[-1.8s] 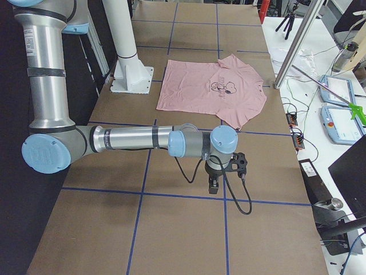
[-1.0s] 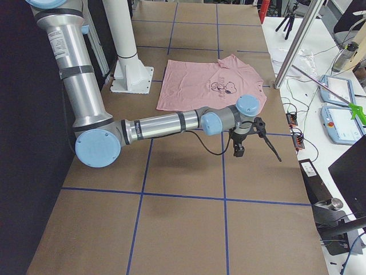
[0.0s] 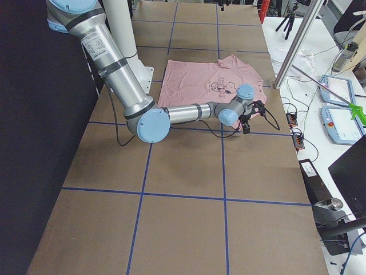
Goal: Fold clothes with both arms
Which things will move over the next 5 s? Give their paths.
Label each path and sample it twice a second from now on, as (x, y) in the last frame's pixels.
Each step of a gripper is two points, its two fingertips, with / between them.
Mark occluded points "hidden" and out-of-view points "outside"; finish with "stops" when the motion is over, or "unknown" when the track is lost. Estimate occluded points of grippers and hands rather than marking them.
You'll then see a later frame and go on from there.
robot's left gripper: (227, 6)/(222, 11) (227, 7)/(222, 11) (227, 7)/(222, 11) (227, 7)/(222, 11) (227, 7)/(222, 11) (227, 6)/(222, 11) (227, 6)/(222, 11) (227, 7)/(222, 11) (228, 14)/(225, 18) (228, 36)/(228, 41) (231, 47)/(232, 53)
robot's right gripper: (240, 120)/(244, 133) (239, 120)/(243, 131) (237, 122)/(241, 133) (237, 125)/(240, 132) (240, 125)/(240, 125) (240, 109)/(241, 109) (237, 91)/(237, 91) (237, 87)/(238, 90) (234, 81)/(236, 91) (227, 80)/(227, 91) (227, 84)/(228, 95)

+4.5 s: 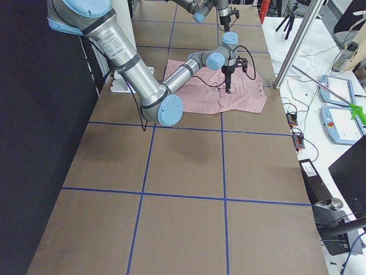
robot's left gripper: (228, 37)/(228, 42) (231, 48)/(232, 54) (231, 53)/(231, 58) (231, 55)/(231, 58) (232, 57)/(232, 57) (235, 57)/(235, 57) (235, 67)/(235, 67) (231, 71)/(232, 72) (226, 65)/(229, 69) (213, 51)/(214, 54) (205, 40)/(206, 45)
robot's right gripper: (226, 81)/(227, 91) (227, 84)/(228, 95) (227, 85)/(228, 96) (227, 85)/(228, 96) (227, 86)/(228, 97) (227, 88)/(227, 99) (226, 90)/(227, 101) (226, 92)/(227, 104) (225, 89)/(226, 100) (211, 87)/(210, 98) (192, 95)/(188, 106)

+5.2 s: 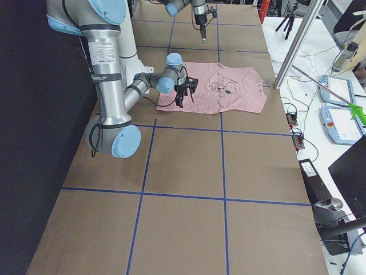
robot's left gripper: (205, 40)/(205, 44) (204, 38)/(204, 42) (203, 37)/(204, 41) (203, 37)/(203, 41) (203, 37)/(203, 41) (203, 37)/(203, 41) (203, 37)/(203, 41) (199, 40)/(200, 45) (183, 50)/(185, 56) (171, 55)/(175, 62) (168, 57)/(171, 64)
robot's right gripper: (186, 96)/(181, 107) (171, 95)/(167, 105) (165, 97)/(160, 107) (163, 101)/(158, 111) (162, 103)/(158, 111) (160, 106)/(158, 110) (159, 107)/(159, 107) (162, 101)/(161, 101) (167, 97)/(167, 97) stops

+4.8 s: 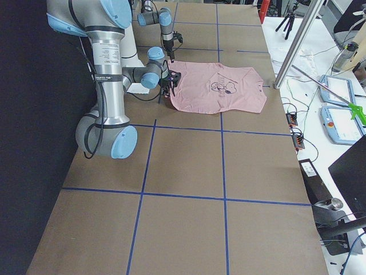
pink T-shirt: (215, 88) (215, 88) (215, 88) (215, 88) (215, 87) (214, 87) (204, 84) (201, 83) (201, 84) (202, 85) (207, 86)
robot's left gripper: (169, 57)/(172, 63) (168, 58)/(171, 64) (168, 59)/(171, 65) (168, 60)/(171, 64) (169, 62)/(169, 62) (169, 60)/(169, 60) (162, 49)/(162, 49) (151, 41)/(151, 42) (158, 41)/(158, 41) (181, 38)/(181, 38) (201, 43)/(201, 43)
robot's right gripper: (169, 96)/(168, 96) (169, 95)/(169, 96) (169, 95)/(169, 96) (169, 95)/(169, 95) (169, 95)/(169, 95) (168, 94)/(168, 94) (159, 90)/(159, 90) (142, 86)/(142, 87) (155, 83)/(155, 83) (185, 87)/(185, 87) (212, 87)/(212, 87)

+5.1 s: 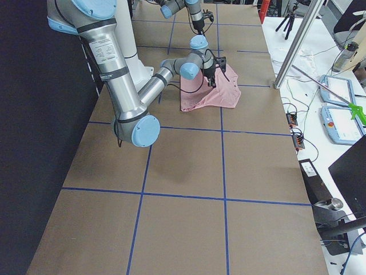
robot's left gripper: (204, 44)/(204, 45) (220, 50)/(220, 50) (224, 54)/(224, 54) (225, 54)/(225, 54) (224, 53)/(226, 55) (223, 49)/(227, 55) (220, 47)/(224, 52) (217, 48)/(221, 52) stops
robot's right gripper: (215, 87)/(215, 87) (231, 92)/(231, 92) (239, 97)/(239, 97) (240, 95)/(240, 95) (239, 96)/(239, 99) (233, 89)/(233, 100) (211, 91)/(209, 102) (196, 101)/(194, 111) (193, 102)/(190, 112) stops

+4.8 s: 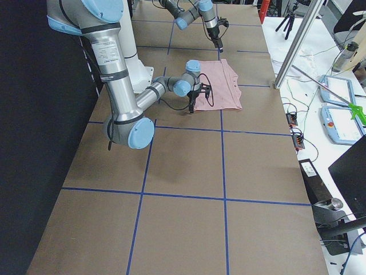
pink T-shirt: (213, 85) (211, 87) (210, 88) (208, 89) (195, 94) (184, 99) stops
robot's left gripper: (217, 48)/(221, 53) (217, 48)/(221, 53) (217, 48)/(221, 52) (217, 47)/(221, 51) (217, 47)/(221, 51) (214, 48)/(218, 52) (195, 57)/(201, 62) (182, 63)/(188, 69) (178, 65)/(184, 71) (179, 66)/(184, 71) (182, 69)/(182, 69)
robot's right gripper: (194, 103)/(192, 113) (193, 107)/(193, 110) (194, 107)/(194, 107) (183, 108)/(183, 108) (154, 109)/(154, 109) (144, 100)/(142, 106) (165, 84)/(161, 96) (181, 74)/(176, 87) stops

